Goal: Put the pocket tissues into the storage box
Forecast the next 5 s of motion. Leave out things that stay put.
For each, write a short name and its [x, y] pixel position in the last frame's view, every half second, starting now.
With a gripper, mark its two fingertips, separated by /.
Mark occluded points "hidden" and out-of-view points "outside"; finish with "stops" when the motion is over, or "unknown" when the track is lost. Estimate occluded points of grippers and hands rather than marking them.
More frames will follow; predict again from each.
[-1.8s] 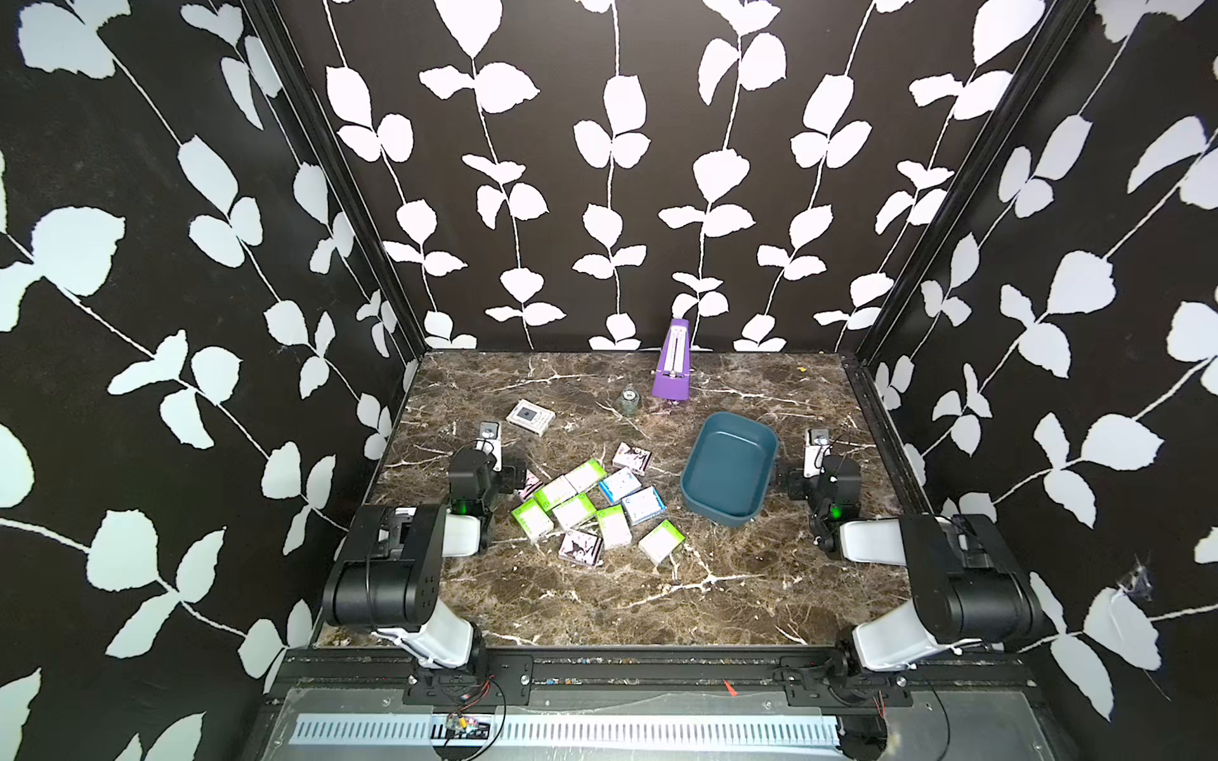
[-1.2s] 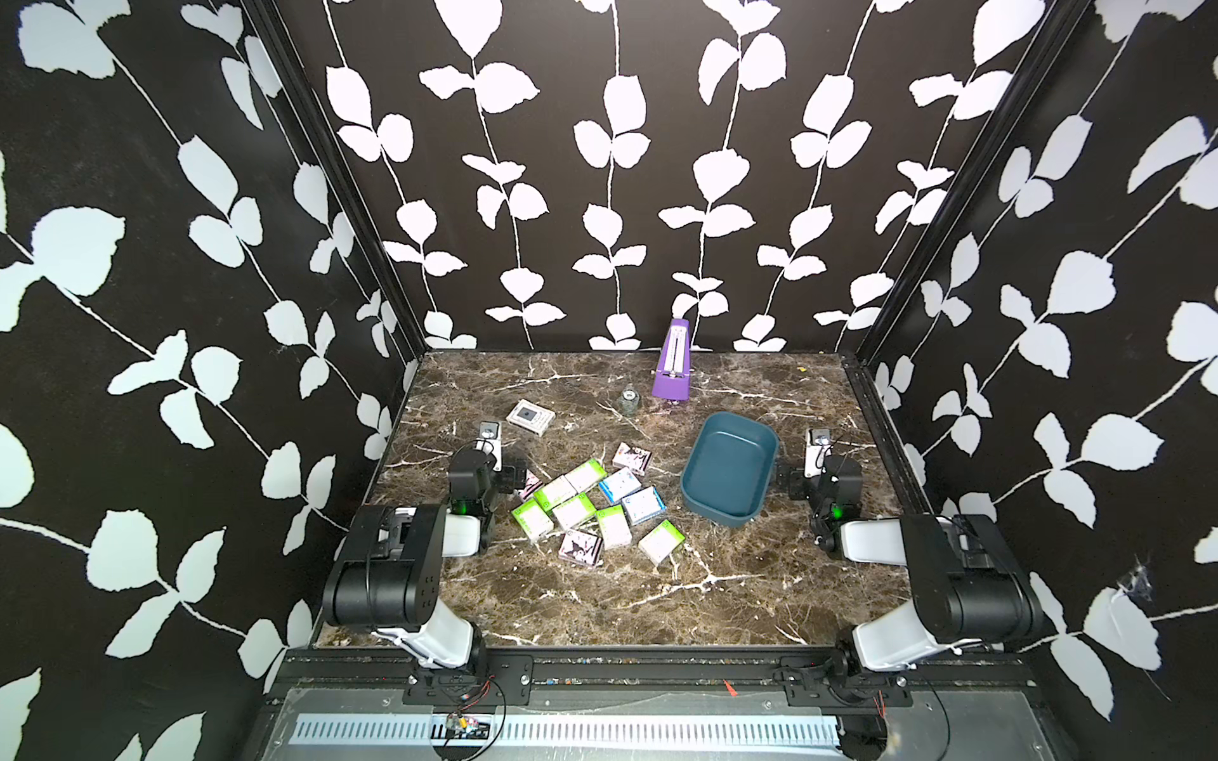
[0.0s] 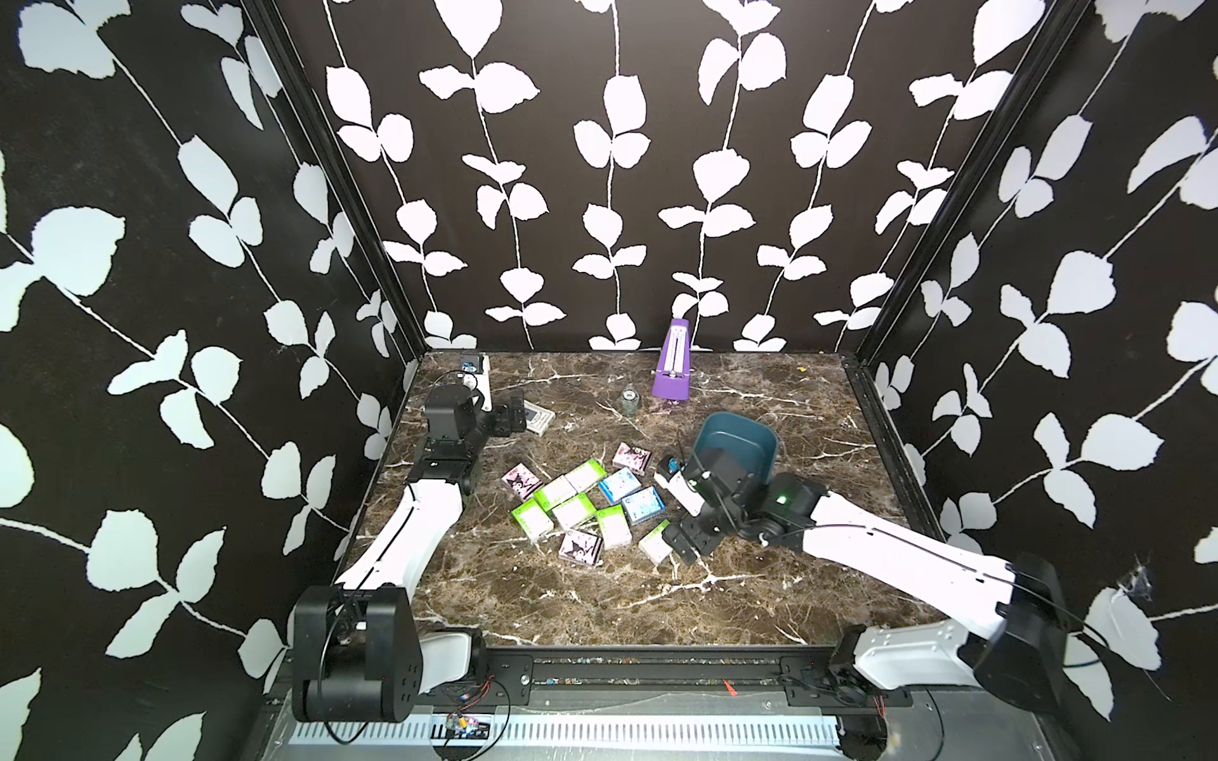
green and white tissue pack: [662, 542] hidden hidden hidden [666, 550] [666, 555] [666, 556] [677, 478] [702, 449] [724, 439] [719, 440]
robot's left gripper: [473, 391]/[522, 393] [486, 399]/[532, 400] [488, 394]/[534, 395] [493, 394]/[538, 397] [526, 403]/[564, 410] [546, 427]/[577, 430] [548, 418]/[579, 422] [557, 392]/[586, 396] [572, 398]/[601, 403] stops
robot's right gripper: [667, 537]/[702, 501] [651, 572]/[684, 539] [642, 562]/[675, 529] [646, 557]/[676, 521] [645, 552]/[675, 521] [647, 552]/[672, 530] [653, 547]/[664, 537] [661, 474]/[672, 468] [708, 427]/[721, 425] [718, 426]/[731, 426] [708, 425]/[732, 425]

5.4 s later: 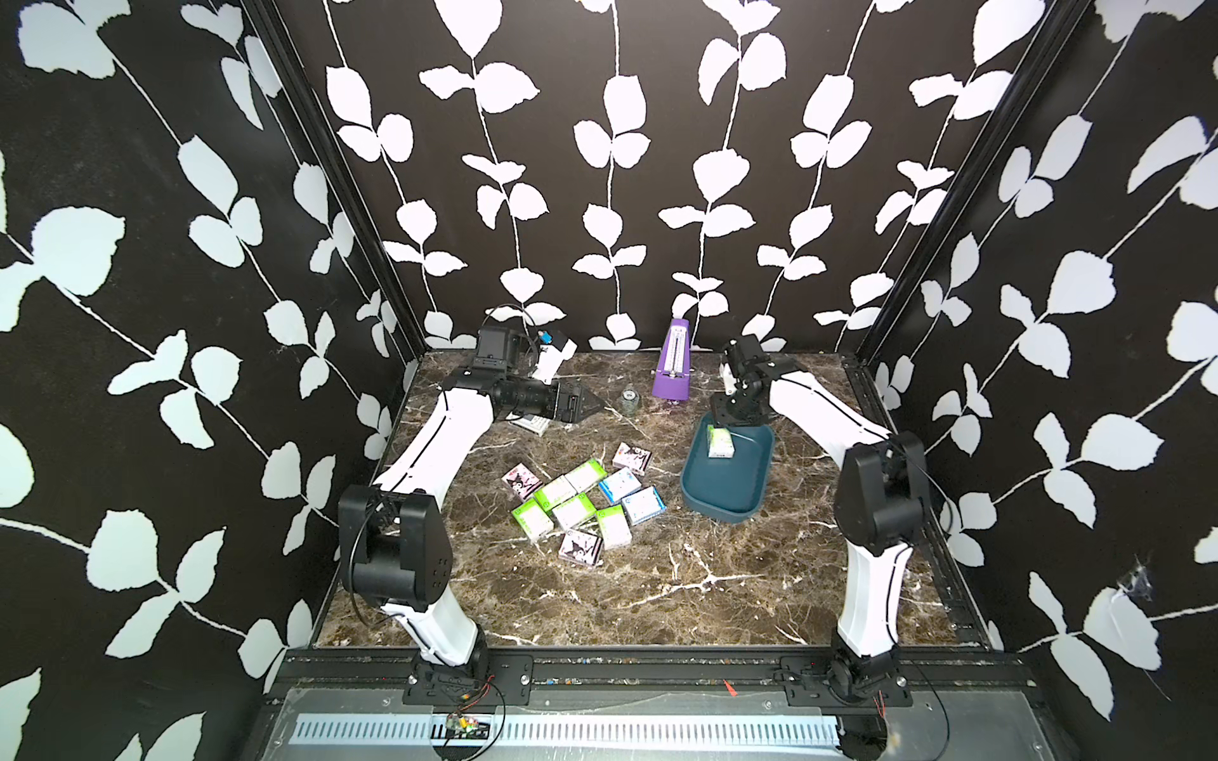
robot's right gripper: [714, 421]/[738, 420] [721, 445]/[742, 437] [720, 461]/[741, 452] [718, 459]/[730, 454] [708, 454]/[722, 449] [708, 440]/[732, 431] [650, 446]/[675, 427] [617, 455]/[640, 438] [616, 462]/[638, 445] [621, 467]/[639, 453] [625, 445]/[638, 439]

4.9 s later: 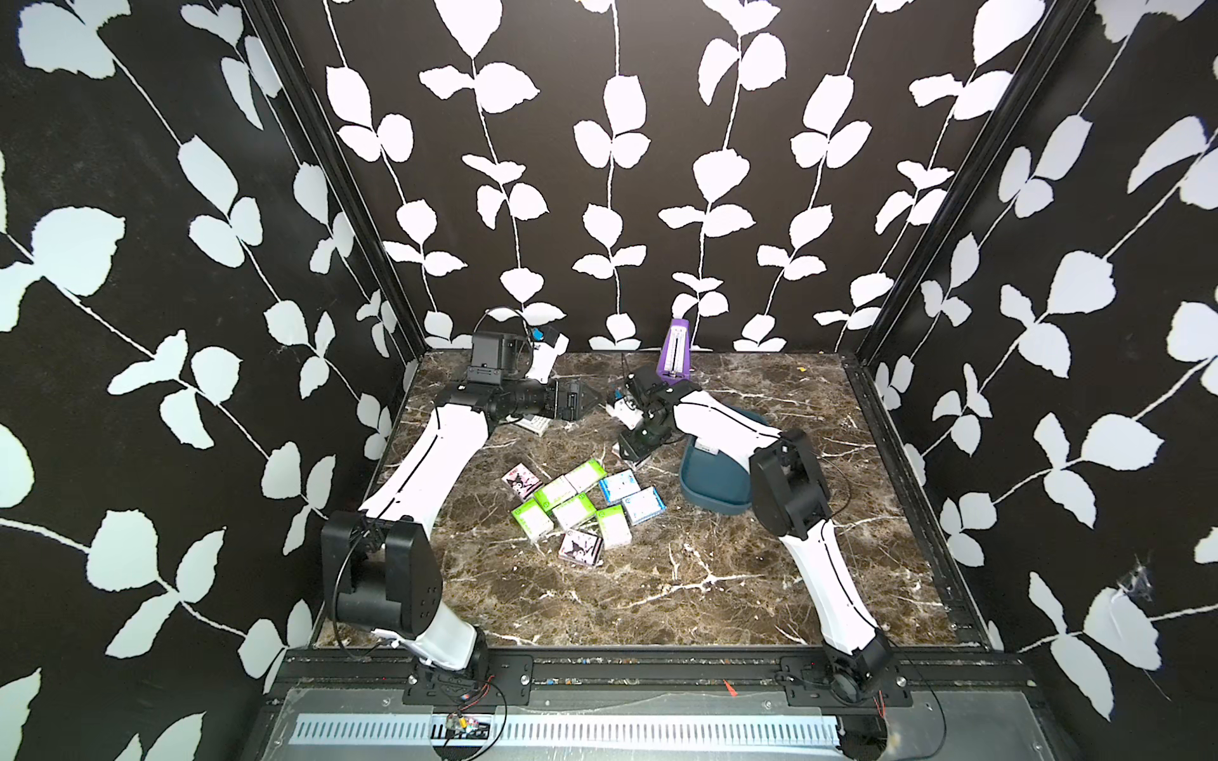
pink and black tissue pack: [630, 451] [679, 445] [728, 439] [736, 439] [732, 440] [729, 441] [727, 441] hidden hidden hidden hidden
robot's right gripper: [623, 456]/[636, 448] [692, 383]/[709, 382] [729, 422]/[747, 425] [731, 432]/[749, 435] [726, 440]/[746, 444] [714, 433]/[740, 440] [715, 421]/[744, 428] [707, 458]/[729, 457] [706, 467]/[725, 467] [702, 455]/[721, 456] [703, 449]/[722, 449]

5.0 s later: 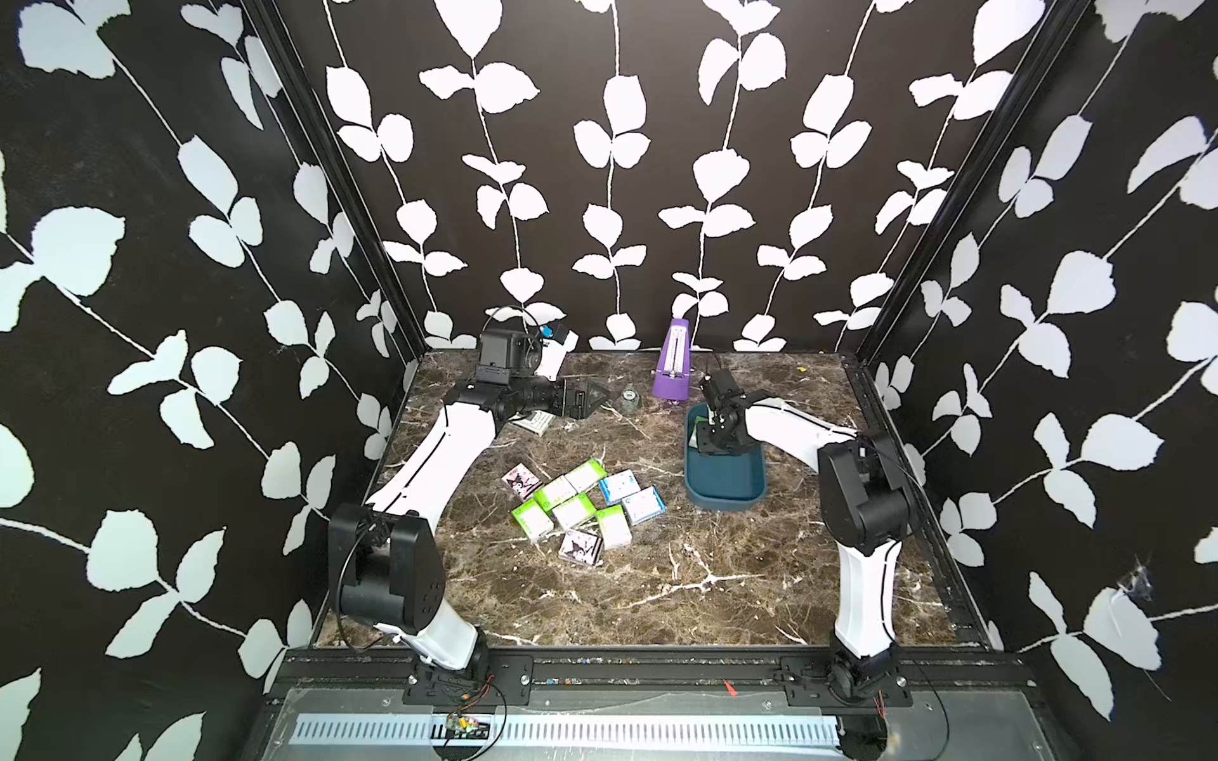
robot's right gripper: [703, 449]/[722, 449] [701, 438]/[724, 438] [642, 452]/[672, 439] [603, 490]/[639, 470] [603, 490]/[639, 471] [605, 493]/[637, 477] [608, 491]/[639, 474] [610, 450]/[644, 437] [603, 486]/[638, 471] stops

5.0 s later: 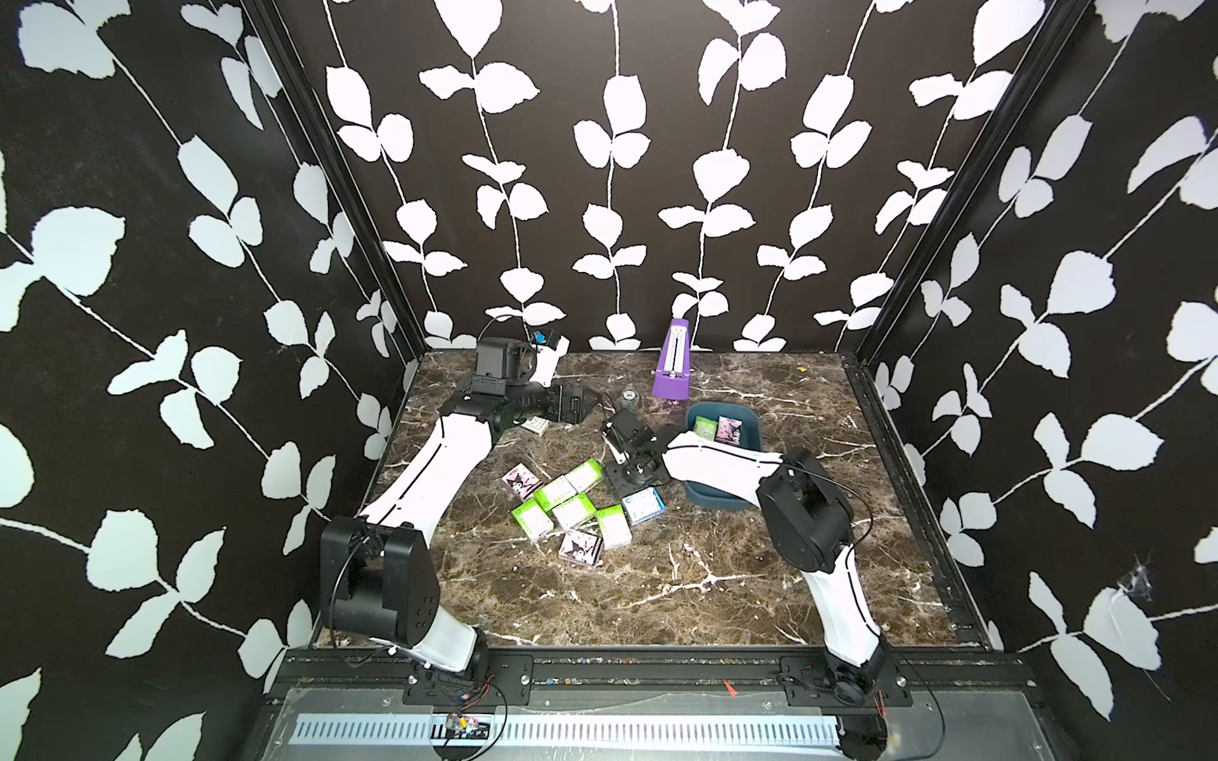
blue and white tissue pack: hidden [667, 432] [717, 446] [714, 461] [708, 455] stops
robot's right gripper: [612, 485]/[639, 472] [663, 419]/[692, 416] [706, 449]/[736, 451] [700, 456]/[729, 458] [699, 455]/[728, 457] [695, 453]/[725, 457] [688, 447]/[722, 452] [689, 441]/[723, 446] [686, 439]/[720, 447] [692, 444]/[725, 452] [709, 450]/[727, 455]

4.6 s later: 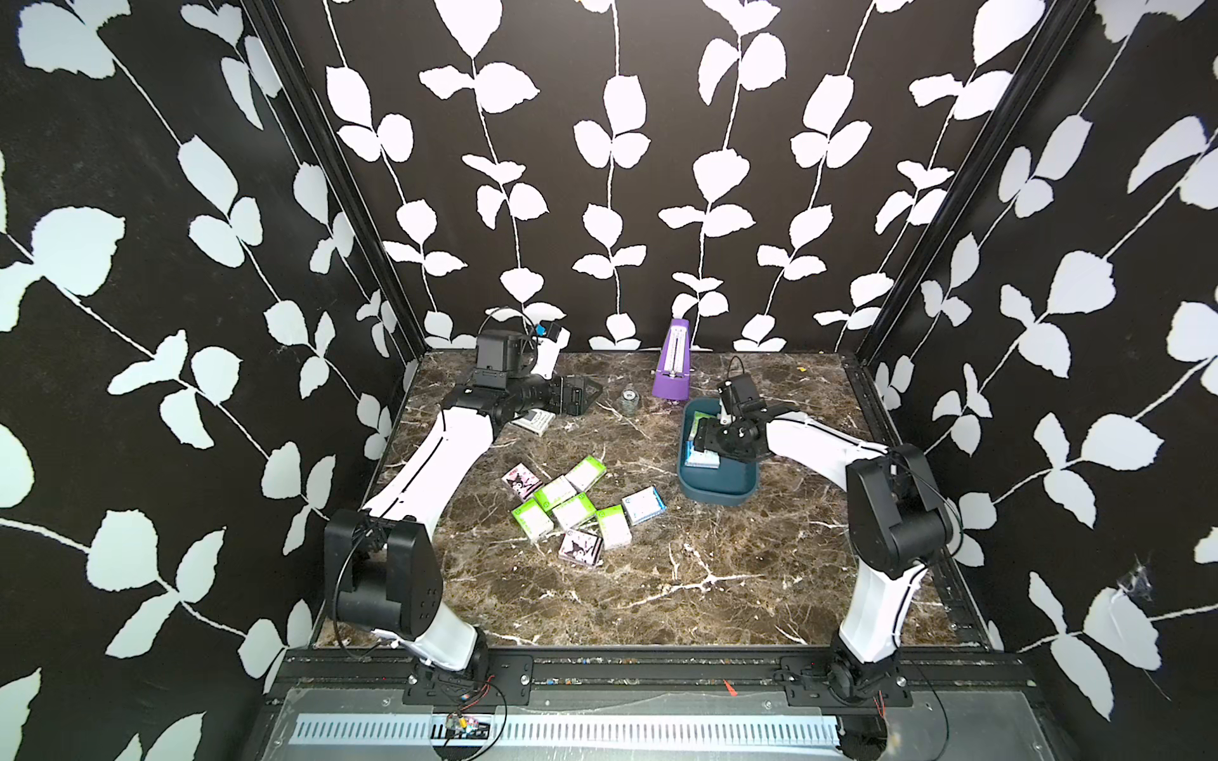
robot's right gripper: [696, 442]/[727, 450] [710, 450]/[725, 455] [707, 452]/[719, 456] [703, 451]/[722, 458] [698, 421]/[725, 419] [627, 482]/[647, 457] [629, 510]/[643, 474] [636, 524]/[643, 485] [635, 521]/[640, 481] [638, 525]/[642, 486] [638, 517]/[640, 495]

